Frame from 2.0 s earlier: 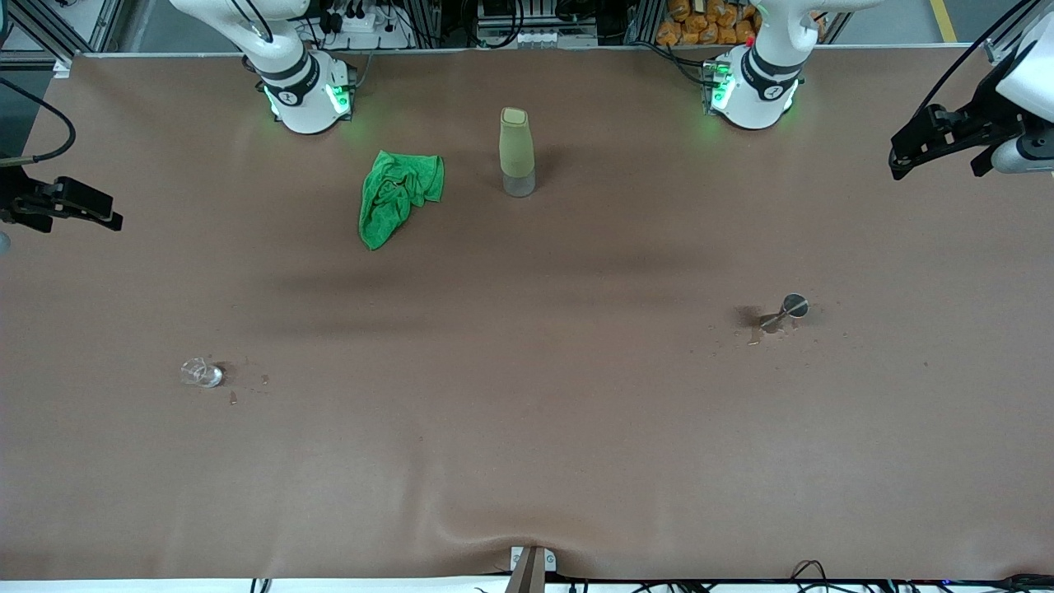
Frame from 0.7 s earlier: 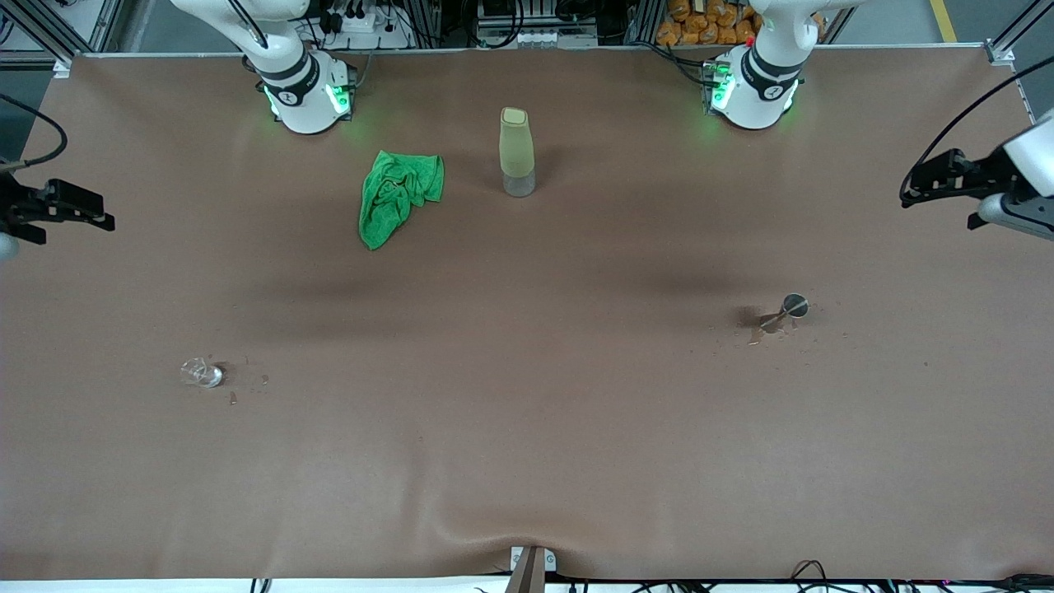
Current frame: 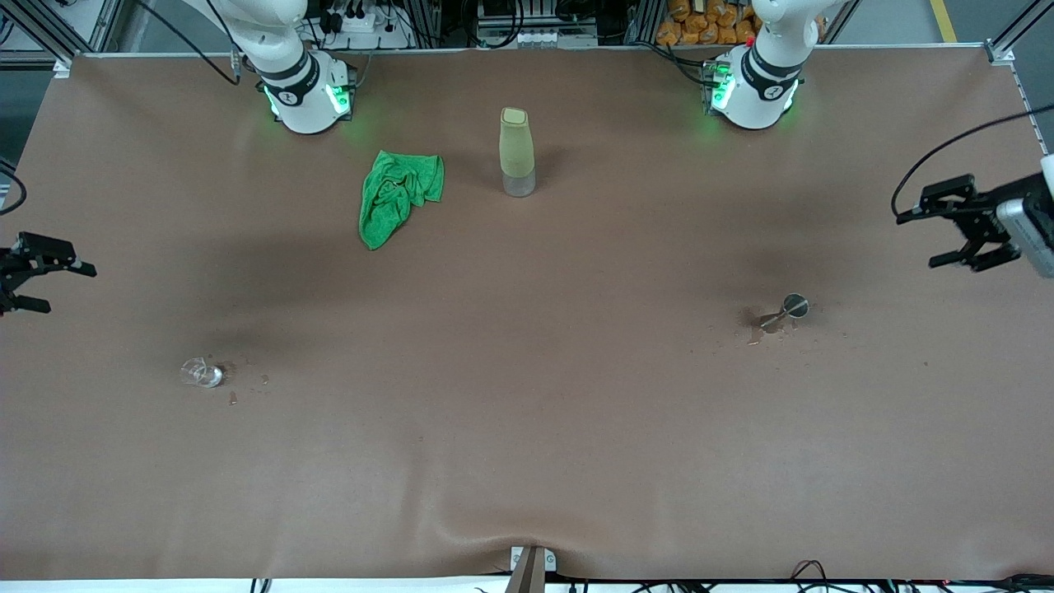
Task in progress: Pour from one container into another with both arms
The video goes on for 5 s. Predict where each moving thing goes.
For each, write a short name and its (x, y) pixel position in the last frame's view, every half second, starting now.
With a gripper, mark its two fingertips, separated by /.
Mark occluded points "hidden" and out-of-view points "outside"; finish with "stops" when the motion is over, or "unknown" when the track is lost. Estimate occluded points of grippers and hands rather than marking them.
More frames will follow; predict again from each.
metal jigger: (786, 313) (786, 313) (786, 313) (786, 313) (786, 313) (786, 313) (786, 313) (786, 314) (786, 316) (771, 320) (743, 327)
robot's left gripper: (897, 225)/(927, 265) (861, 255)/(875, 300) (842, 270)/(849, 306) (811, 283)/(816, 316) (803, 297)/(808, 327) (792, 304)/(797, 329) (782, 305)/(786, 329) (777, 311)/(780, 330) (775, 313)/(777, 326) (769, 316)/(771, 325) (732, 326)/(733, 336)
robot's right gripper: (53, 308)/(95, 275) (83, 334)/(110, 291) (124, 364)/(144, 320) (135, 380)/(157, 337) (148, 391)/(176, 351) (162, 390)/(190, 351) (173, 393)/(201, 356) (188, 402)/(217, 364) (195, 405)/(223, 367) (197, 406)/(225, 368) (210, 402)/(229, 377)

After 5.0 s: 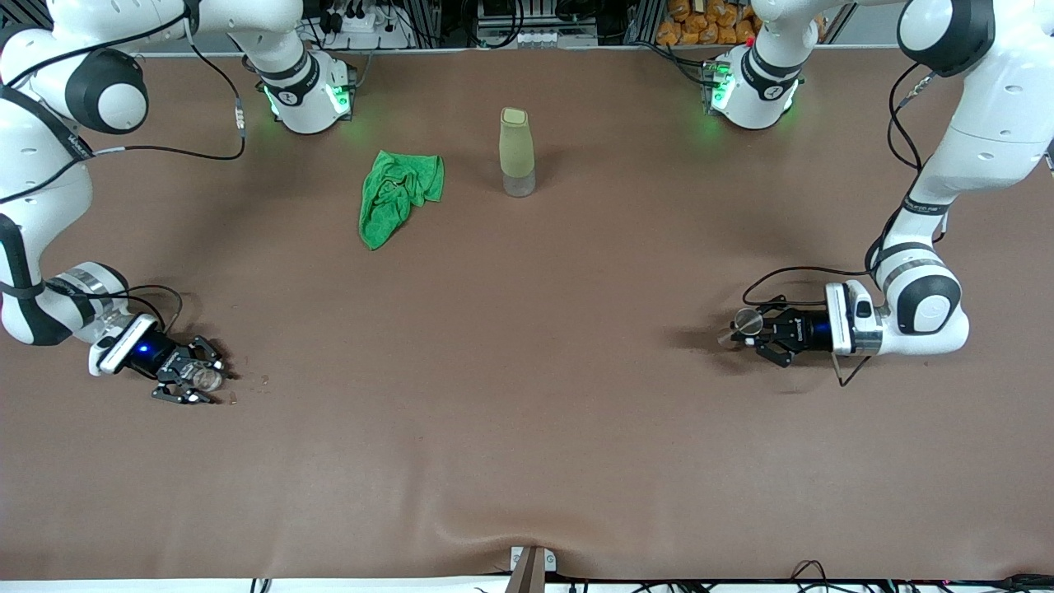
small clear glass: (203, 377) (197, 378) (202, 384) (229, 404) (256, 425) (315, 418) (380, 401) (430, 375) (431, 343) (438, 323) (452, 303)
metal jigger: (741, 328) (703, 348) (633, 358) (563, 362) (510, 367) (486, 362) (478, 360) (472, 356) stops
robot's left gripper: (731, 327)/(732, 337) (690, 350)/(691, 361) (626, 360)/(628, 371) (548, 361)/(550, 373) (505, 370)/(508, 382) (474, 360)/(477, 372) (474, 365)/(477, 377) (466, 360)/(469, 372) stops
robot's right gripper: (212, 402)/(229, 378) (219, 394)/(224, 388) (221, 400)/(226, 394) (262, 421)/(266, 413) (294, 440)/(297, 431) (365, 425)/(366, 414) (434, 409)/(435, 397) (483, 386)/(485, 374) (481, 347)/(482, 337) (486, 327)/(488, 318) (494, 313)/(498, 305)

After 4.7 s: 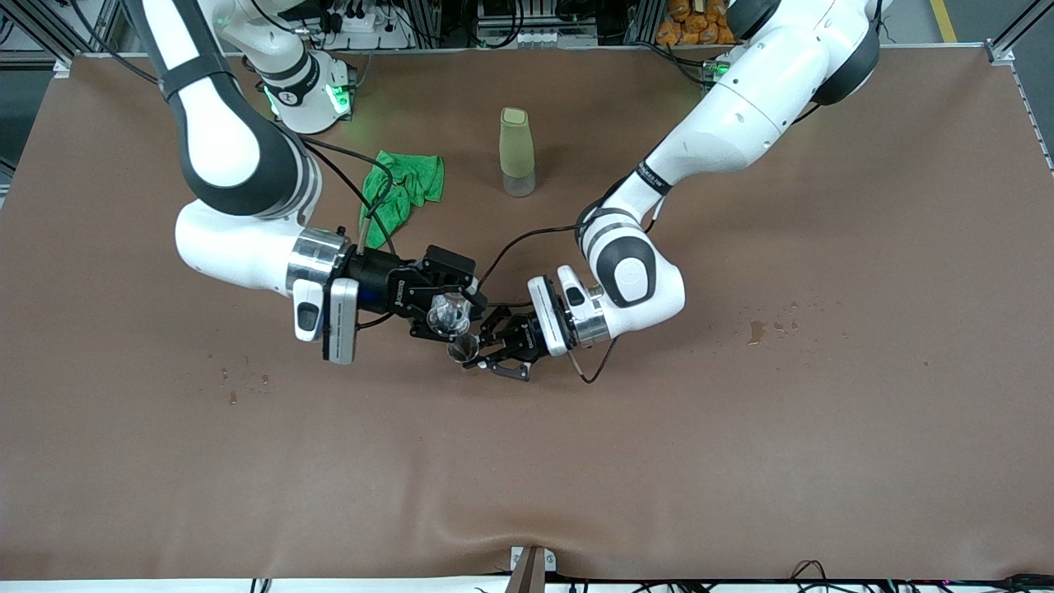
small clear glass: (450, 313) (454, 296) (459, 283) (458, 281) (455, 286) (456, 290) (458, 297) (459, 302) stops
robot's right gripper: (498, 316)/(501, 308) (496, 302)/(499, 294) (501, 283)/(504, 276) (499, 285)/(502, 278) (498, 286)/(501, 279) (499, 288)/(502, 282) (502, 296)/(505, 290) (504, 301)/(507, 296) stops

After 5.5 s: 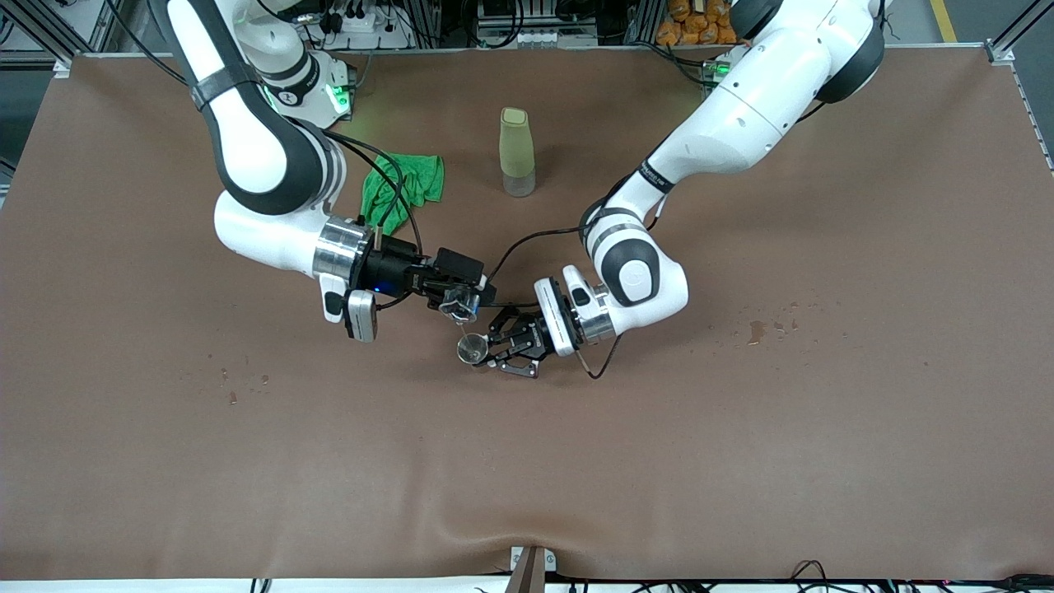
small clear glass: (463, 305) (469, 300) (474, 296) (468, 300) (467, 300) (469, 299) (468, 296) (468, 294) (469, 293) (470, 293) (433, 315)
metal jigger: (474, 351) (473, 350) (473, 348) (479, 345) (480, 343) (478, 342) (477, 341) (476, 341) (477, 342) (480, 344) (504, 348)

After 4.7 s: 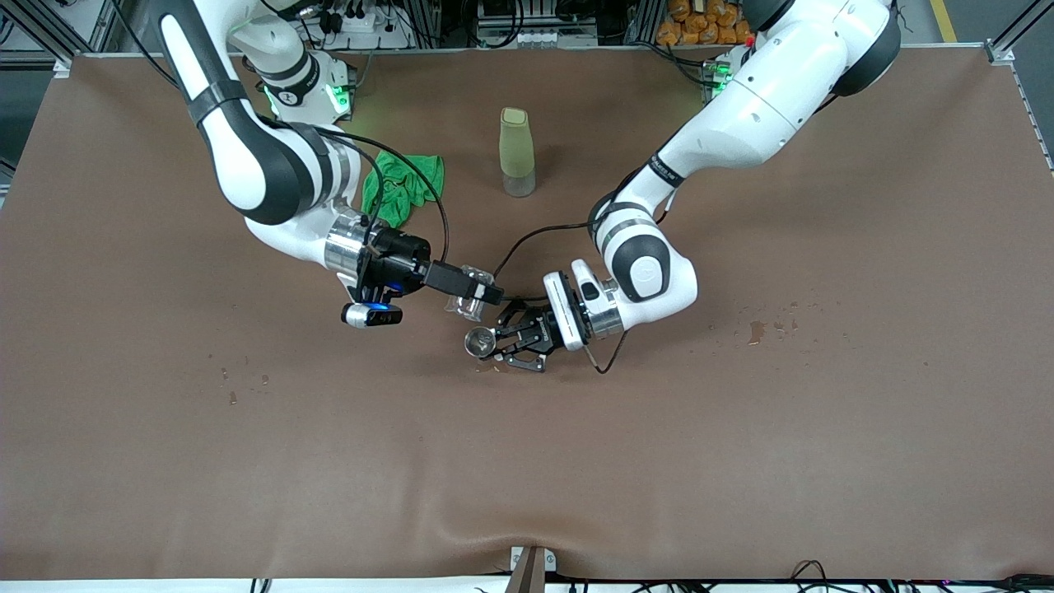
small clear glass: (471, 293) (404, 333) (337, 372) (288, 394) (238, 386) (215, 381) stops
metal jigger: (481, 344) (523, 352) (565, 359) (659, 359) (731, 329) (781, 307) stops
robot's left gripper: (476, 348)/(480, 358) (488, 353)/(491, 364) (541, 362)/(545, 372) (647, 362)/(650, 372) (720, 328)/(721, 339) (774, 303)/(774, 312) (769, 306)/(769, 318) (782, 291)/(781, 333) (864, 288)/(860, 329) (896, 300)/(900, 338) (881, 294)/(907, 325)
robot's right gripper: (515, 302)/(513, 302) (484, 334)/(484, 331) (388, 383)/(390, 378) (326, 404)/(330, 398) (267, 399)/(271, 393) (239, 400)/(244, 392) (209, 414)/(231, 378) (204, 413)/(227, 373) (165, 415)/(189, 370) (159, 426)/(182, 377) (131, 414)/(161, 365)

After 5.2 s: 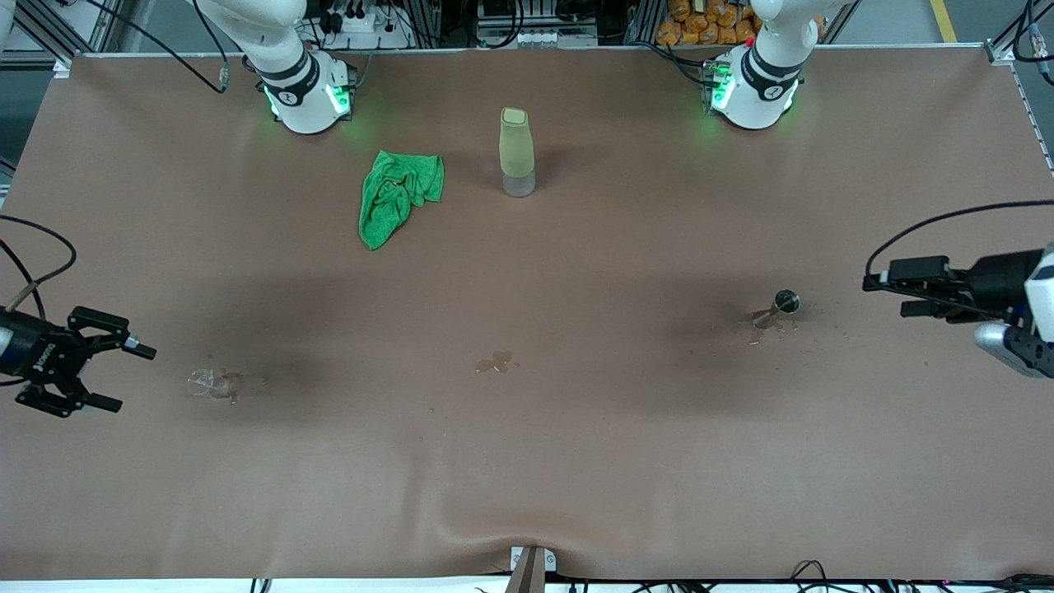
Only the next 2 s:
robot's left gripper: (865, 287)/(900, 310) (827, 268)/(885, 286) (904, 241)/(977, 252) (928, 214)/(1004, 216) (900, 200)/(972, 195)
robot's right gripper: (125, 406)/(157, 358) (85, 370)/(132, 331) (56, 284)/(112, 265) (42, 216)/(108, 217) (32, 216)/(98, 218)

